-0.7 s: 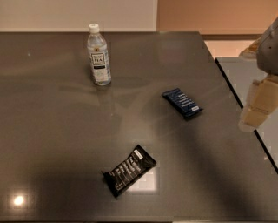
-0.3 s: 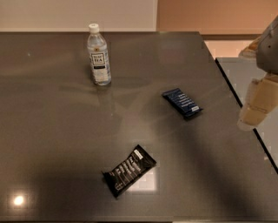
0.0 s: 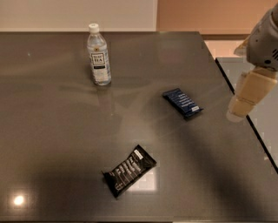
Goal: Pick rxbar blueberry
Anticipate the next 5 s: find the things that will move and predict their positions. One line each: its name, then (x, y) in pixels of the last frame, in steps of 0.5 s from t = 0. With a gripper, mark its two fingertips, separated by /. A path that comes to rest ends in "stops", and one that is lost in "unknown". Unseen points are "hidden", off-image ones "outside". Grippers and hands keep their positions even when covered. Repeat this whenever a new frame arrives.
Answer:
blue RXBAR blueberry bar: (182, 104) (182, 104) (182, 104) (182, 104) (182, 104) (182, 104) (182, 104) (182, 104) (182, 104) (184, 102) (182, 92)
robot gripper: (234, 119)/(235, 53) (205, 105)/(217, 54) (184, 96)/(205, 60) (173, 98)/(203, 70) (168, 102)/(201, 78) (167, 107)/(198, 86) (165, 112)/(195, 94) (176, 109)/(190, 99) (181, 108)/(188, 101) (183, 107)/(190, 100) (182, 98)/(189, 91)

